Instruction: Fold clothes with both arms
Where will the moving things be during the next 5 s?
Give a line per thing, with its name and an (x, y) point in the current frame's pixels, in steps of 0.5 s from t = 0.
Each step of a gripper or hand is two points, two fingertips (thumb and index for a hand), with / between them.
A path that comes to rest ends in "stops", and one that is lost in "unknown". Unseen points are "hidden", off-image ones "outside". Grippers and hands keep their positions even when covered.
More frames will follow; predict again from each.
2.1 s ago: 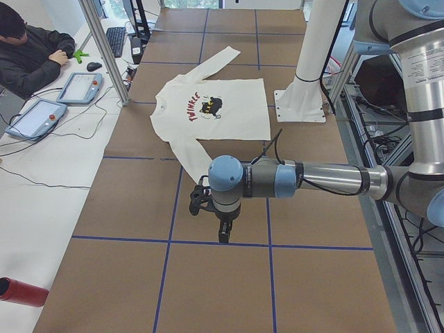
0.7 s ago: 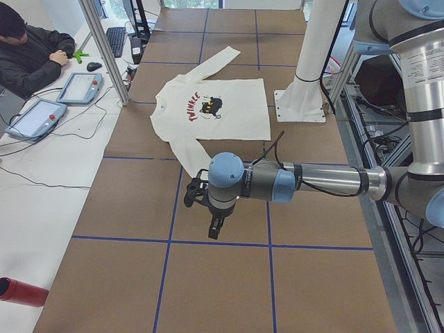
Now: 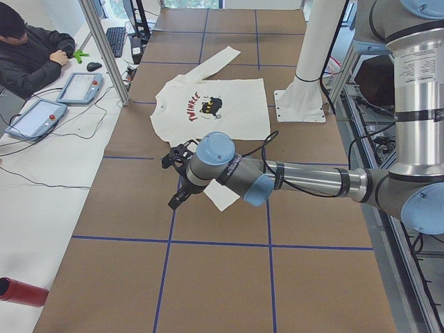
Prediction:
human hand on the left: (65, 53)/(68, 59) (65, 53)/(68, 59) (53, 45)/(57, 49) (34, 32)/(39, 33) (17, 23)/(23, 21) (10, 29)/(15, 26) stops
robot's right gripper: outside (219, 11)/(219, 7) (223, 31)/(224, 27) (227, 44)/(228, 41) (228, 47)/(228, 44) (227, 49)/(227, 46) (227, 49)/(227, 47) (224, 49)/(224, 49) (211, 53)/(211, 53) (188, 52)/(188, 51) (170, 56)/(170, 56)

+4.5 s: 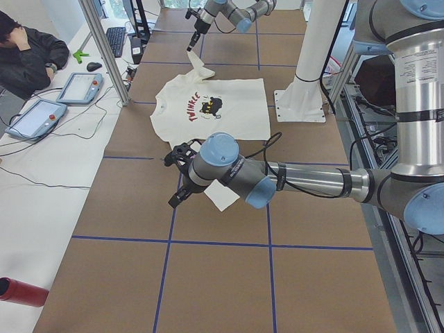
robot's left gripper: (175, 203)/(193, 187) (175, 204)/(193, 187) (175, 205)/(193, 188) (175, 206)/(193, 189) (175, 207)/(193, 189) (175, 207)/(193, 190) (174, 207)/(192, 190) (171, 194)/(188, 177) (182, 189)/(198, 172) (201, 187)/(214, 170) (216, 190)/(227, 175)
robot's right gripper: (188, 51)/(188, 51) (169, 57)/(169, 57) (178, 86)/(178, 86) (185, 100)/(185, 100) (187, 104)/(187, 104) (187, 106)/(187, 105) (184, 107)/(187, 98) (173, 81)/(179, 71) (178, 49)/(180, 39) (188, 25)/(185, 18) (201, 13)/(198, 7)

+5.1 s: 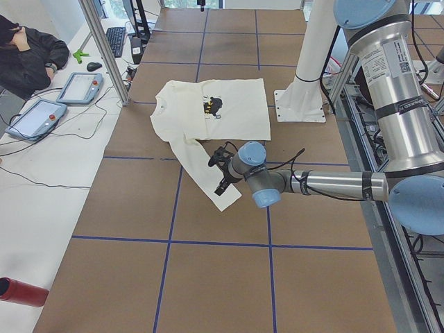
human hand on the right: (48, 72)/(51, 79) (48, 72)/(51, 79) (48, 72)/(51, 79) (42, 63)/(43, 70) (34, 52)/(34, 58) (29, 44)/(27, 50) (28, 42)/(26, 48) (26, 40)/(25, 46) (27, 40)/(25, 46) (30, 44)/(29, 51) (33, 48)/(32, 55)
robot's left gripper: (217, 191)/(229, 176) (228, 196)/(239, 183) (231, 200)/(241, 189) (231, 201)/(240, 192) (232, 201)/(240, 192) (233, 199)/(238, 194) (235, 196)/(235, 196) (231, 199)/(239, 191) (231, 200)/(240, 191) (231, 200)/(239, 192) (233, 197)/(235, 195)

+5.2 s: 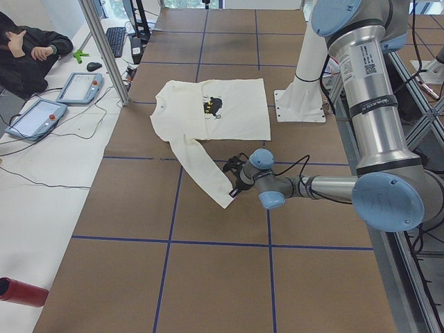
cream long-sleeved shirt: (206, 121) (206, 119) (206, 115) (207, 113) stops
human hand on the left: (7, 33)/(25, 31) (17, 31)/(34, 32) (11, 35)/(23, 35) (9, 36)/(19, 36) stops
human hand on the right: (34, 49)/(33, 57) (41, 70)/(43, 78) (46, 71)/(49, 78) stops
robot's left gripper: (233, 194)/(234, 194) (215, 178)/(215, 177) (187, 145)/(187, 145) (173, 101)/(173, 101) (172, 70)/(173, 69) (189, 74)/(189, 74) (196, 78)/(196, 77) (196, 75)/(201, 68) (192, 80)/(200, 71) (190, 92)/(201, 83) (188, 108)/(199, 99)
robot's right gripper: (207, 10)/(204, 4) (209, 11)/(206, 5) (209, 10)/(206, 4) (209, 9)/(206, 3) (208, 8)/(206, 2) (208, 8)/(206, 2) (208, 8)/(206, 2) (208, 8)/(205, 2) (205, 12)/(201, 6) (198, 32)/(196, 25) (198, 55)/(198, 47)

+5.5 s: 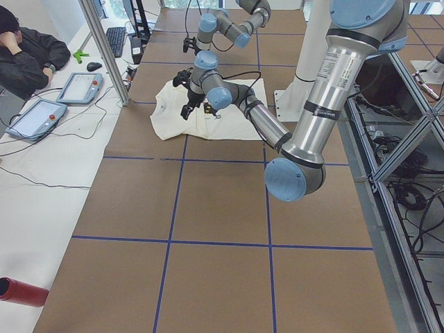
robot's right gripper: (197, 76)/(199, 66) (193, 89)/(194, 78) (192, 92)/(192, 83) (190, 95)/(190, 88) (191, 96)/(191, 89) (192, 96)/(192, 89) (192, 96)/(192, 90) (193, 96)/(192, 90) (192, 93)/(192, 93) (189, 87)/(189, 86) (187, 77)/(186, 77)

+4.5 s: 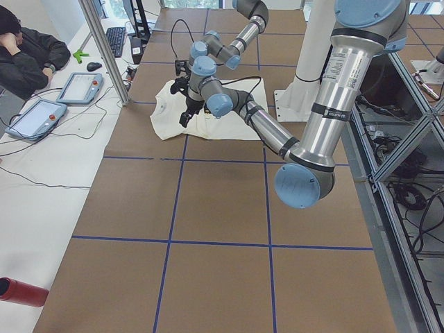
robot's left gripper: (184, 127)/(196, 115) (184, 126)/(196, 114) (184, 125)/(196, 113) (186, 122)/(196, 109) (208, 120)/(213, 104) (235, 123)/(234, 108) (256, 131)/(253, 120) (264, 140)/(261, 130) (267, 142)/(263, 132) stops
robot's right gripper: (189, 86)/(189, 86) (186, 77)/(186, 76) (185, 78)/(184, 72) (189, 74)/(188, 64) (216, 64)/(218, 58) (240, 63)/(244, 59) (249, 66)/(253, 63) stops

